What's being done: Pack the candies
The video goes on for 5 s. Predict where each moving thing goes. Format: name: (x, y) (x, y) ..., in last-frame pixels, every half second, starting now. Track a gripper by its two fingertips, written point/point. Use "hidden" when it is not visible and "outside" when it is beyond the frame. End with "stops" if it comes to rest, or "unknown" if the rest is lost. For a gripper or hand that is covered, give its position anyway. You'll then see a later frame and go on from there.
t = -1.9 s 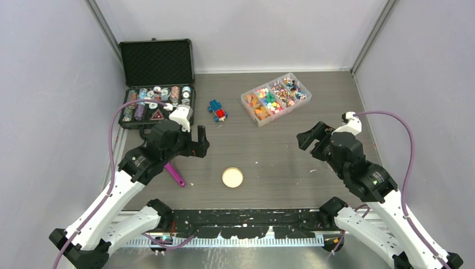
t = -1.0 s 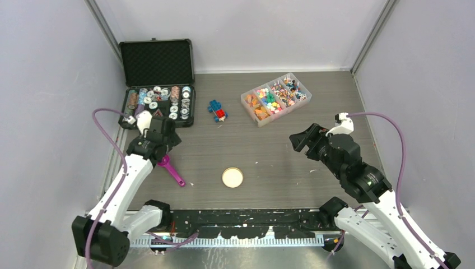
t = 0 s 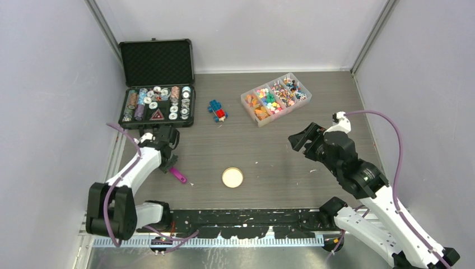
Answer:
magenta plastic scoop: (165, 163) (179, 144) (197, 145) (203, 146) (202, 146) (200, 144) (208, 142) (209, 141) (209, 140) (225, 132) (233, 142)
clear round jar: hidden hidden (335, 160) (332, 160) (302, 153) (291, 147) hidden (291, 144) stops
robot's left gripper: (167, 168)/(169, 165) (179, 152)/(183, 149) (199, 152)/(203, 151) (202, 155)/(206, 155) (200, 154)/(204, 154) (199, 153)/(203, 152) (210, 149)/(213, 147) (212, 149)/(215, 146) (212, 148)/(214, 146) (200, 149)/(212, 144) (191, 131)/(207, 134)
robot's right gripper: (290, 138)/(305, 144) (312, 138)/(324, 145) (332, 147)/(341, 155) (319, 152)/(327, 157) (294, 148)/(296, 149) (278, 141)/(288, 143) (240, 146)/(252, 144) (216, 160)/(228, 157) (212, 160)/(217, 159) (225, 154)/(230, 153) (239, 167)/(242, 165)

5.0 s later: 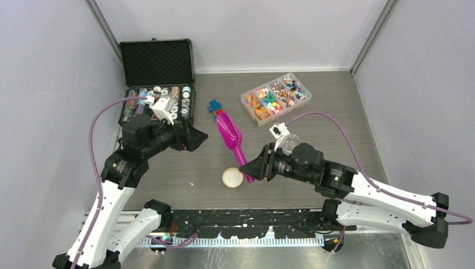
magenta plastic scoop: (234, 143) (232, 163) (234, 161) (234, 152) (238, 150) (242, 149) (244, 147) (243, 146) (242, 148) (242, 147) (247, 140)
robot's left gripper: (192, 131)/(207, 134) (208, 138)/(217, 147) (218, 140)/(220, 141) (215, 137)/(216, 137) (213, 141)/(213, 141) (219, 146)/(219, 146) (219, 145)/(219, 144) (219, 145)/(219, 144) (218, 148)/(219, 147) (218, 149)/(218, 148) (210, 158)/(214, 139)
robot's right gripper: (240, 169)/(243, 167) (245, 186)/(247, 184) (247, 189)/(248, 187) (257, 170)/(268, 161) (257, 160)/(270, 144) (246, 155)/(260, 142) (253, 151)/(263, 143) (253, 152)/(257, 148) (252, 155)/(260, 144) (253, 155)/(255, 152) (259, 147)/(263, 143)

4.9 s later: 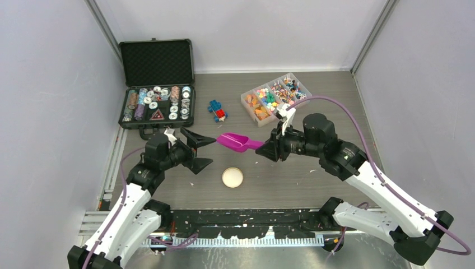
magenta plastic scoop: (243, 144) (280, 111) (306, 99) (309, 95) (310, 92) (305, 93) (305, 94) stops
robot's left gripper: (211, 159)/(214, 139) (192, 147)/(209, 140) (189, 158)/(209, 157) (199, 156)/(217, 153) (202, 145)/(220, 143) stops
robot's right gripper: (257, 150)/(261, 146) (284, 118)/(290, 116) (309, 104)/(314, 102) (310, 97)/(315, 95) (311, 93)/(316, 91) (308, 94)/(312, 92) (306, 99)/(311, 97) (307, 101)/(312, 99) (308, 103)/(313, 102) stops

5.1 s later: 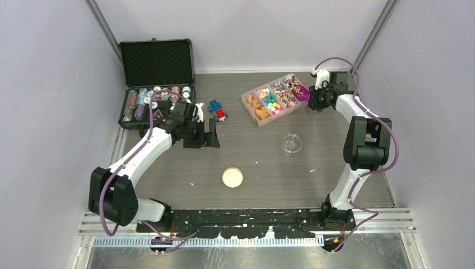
magenta plastic scoop: (307, 97) (309, 95) (311, 90) (313, 84) (314, 77) (314, 79) (304, 84) (294, 90) (290, 93) (274, 103) (267, 122)
clear round jar: (291, 144) (291, 144) (291, 144) (291, 144) (291, 144) (285, 146) (255, 139) (241, 137) stops
small orange lollipop: hidden (301, 87) (303, 82) (306, 77) (309, 71) (309, 73) (299, 79) (287, 86) (282, 89) (266, 99) (251, 119)
robot's left gripper: (201, 146)/(219, 145) (200, 147)/(219, 146) (204, 147)/(221, 145) (248, 144)/(260, 143) (275, 142)/(284, 142) (278, 143)/(280, 143) (245, 134)/(245, 134) (230, 133)/(231, 134) (228, 132)/(235, 133) (194, 110)/(214, 104) (178, 147)/(201, 147)
robot's right gripper: (310, 106)/(314, 105) (312, 104)/(317, 103) (314, 102)/(318, 100) (317, 98)/(322, 96) (318, 94)/(324, 93) (319, 95)/(324, 93) (310, 100)/(315, 98) (301, 106)/(306, 104) (297, 108)/(302, 105) (282, 117)/(287, 113) (279, 132)/(283, 127)

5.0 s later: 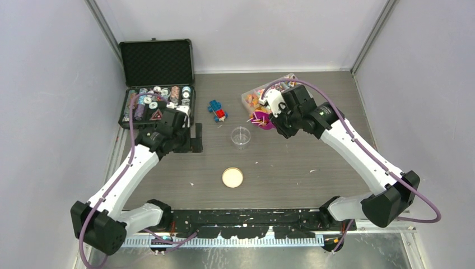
magenta plastic scoop: (267, 122) (262, 134) (261, 134) (262, 134) (263, 132) (276, 116) (290, 102) (303, 96) (306, 94) (303, 95) (302, 95)
small orange lollipop: (252, 120) (232, 101) (225, 81) (217, 71) stops
robot's left gripper: (179, 147)/(201, 147) (173, 145)/(196, 145) (169, 144)/(193, 144) (169, 144)/(193, 144) (169, 144)/(192, 144) (173, 144)/(196, 145) (179, 144)/(202, 146) stops
robot's right gripper: (280, 131)/(283, 127) (272, 140)/(275, 136) (270, 139)/(273, 134) (272, 139)/(275, 134) (273, 138)/(275, 133) (277, 134)/(280, 128) (300, 105)/(305, 102) (314, 98)/(319, 95) (311, 99)/(316, 96) (308, 99)/(313, 96) (305, 100)/(310, 98)

